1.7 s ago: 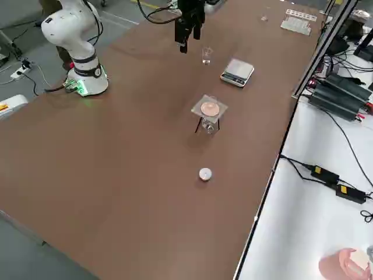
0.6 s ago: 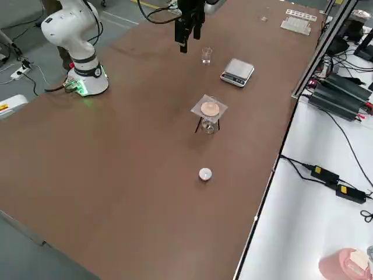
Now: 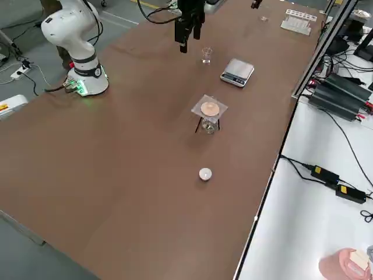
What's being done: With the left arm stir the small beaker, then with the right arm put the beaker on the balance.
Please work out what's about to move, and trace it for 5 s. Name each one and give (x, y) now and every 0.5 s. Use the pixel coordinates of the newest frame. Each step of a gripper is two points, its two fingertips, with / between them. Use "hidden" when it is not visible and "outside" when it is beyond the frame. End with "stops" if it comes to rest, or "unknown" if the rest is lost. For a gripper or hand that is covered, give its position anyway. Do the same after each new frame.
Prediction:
glass stirring rod: (252, 15) (239, 27) (227, 39) (216, 49) (213, 50) (210, 50) stops
robot's left gripper: outside/(259, 0) (238, 19)/(241, 18) (226, 35)/(229, 34) (222, 39)/(225, 37) (214, 40)/(218, 38) stops

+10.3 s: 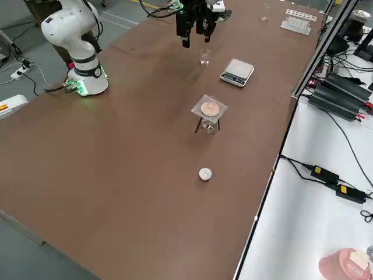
glass stirring rod: (206, 48) (206, 48) (206, 48) (205, 48) (205, 48) (205, 48) (207, 45) (208, 40) (210, 34) (226, 25) (242, 16)
robot's left gripper: (212, 37)/(212, 37) (209, 38)/(210, 38) (211, 37)/(212, 36) (210, 38)/(211, 38) (211, 37)/(211, 36) (212, 36)/(212, 36) (211, 35)/(212, 34) (213, 32)/(214, 31) (215, 21)/(216, 20) (225, 12)/(226, 12) outside
robot's right gripper: (189, 45)/(200, 33) (189, 45)/(200, 33) (189, 45)/(200, 33) (189, 45)/(200, 33) (190, 44)/(201, 32) (190, 44)/(201, 32) (190, 44)/(201, 32) (190, 44)/(201, 32) (193, 42)/(203, 30) (193, 42)/(203, 29) (201, 26)/(211, 13)

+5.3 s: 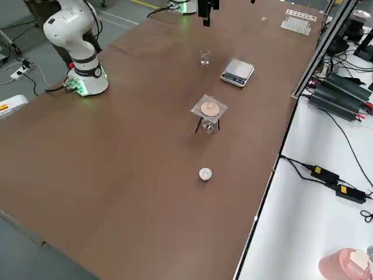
robot's right gripper: (207, 24)/(216, 9) (227, 33)/(225, 15) (236, 41)/(226, 27) (229, 50)/(218, 38) (225, 49)/(215, 39) (223, 54)/(214, 43) (223, 54)/(211, 48) (218, 59)/(206, 51) (214, 60)/(202, 53) (209, 61)/(197, 54) (205, 64)/(193, 57)

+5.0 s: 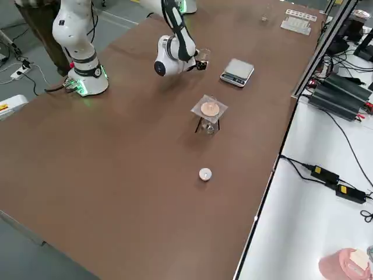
small glass beaker: (205, 57) (205, 57) (205, 57) (205, 57) (205, 57) (205, 57) (206, 57) (208, 56) (209, 55) (215, 55) (223, 55)
robot's right gripper: (205, 64)/(193, 57) (206, 67)/(195, 59) (208, 65)/(197, 58) (207, 62)/(196, 55) (205, 62)/(194, 55) (206, 60)/(195, 53) (209, 59)/(198, 52) (209, 58)/(202, 54) (209, 57)/(203, 53) (220, 48)/(214, 44) (231, 45)/(224, 40)

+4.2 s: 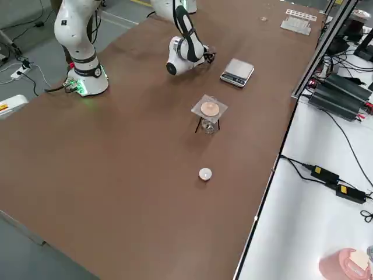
small glass beaker: (210, 55) (218, 55) (226, 55) (234, 55) (238, 60) (239, 63) stops
robot's right gripper: (214, 54)/(207, 50) (225, 45)/(218, 41) (234, 48)/(227, 43) (239, 56)/(233, 51) (242, 61)/(236, 57) (244, 64)/(238, 59) (245, 66)/(237, 61) (245, 68)/(235, 61) (241, 71)/(232, 63) (240, 67)/(230, 59) (242, 56)/(230, 49)

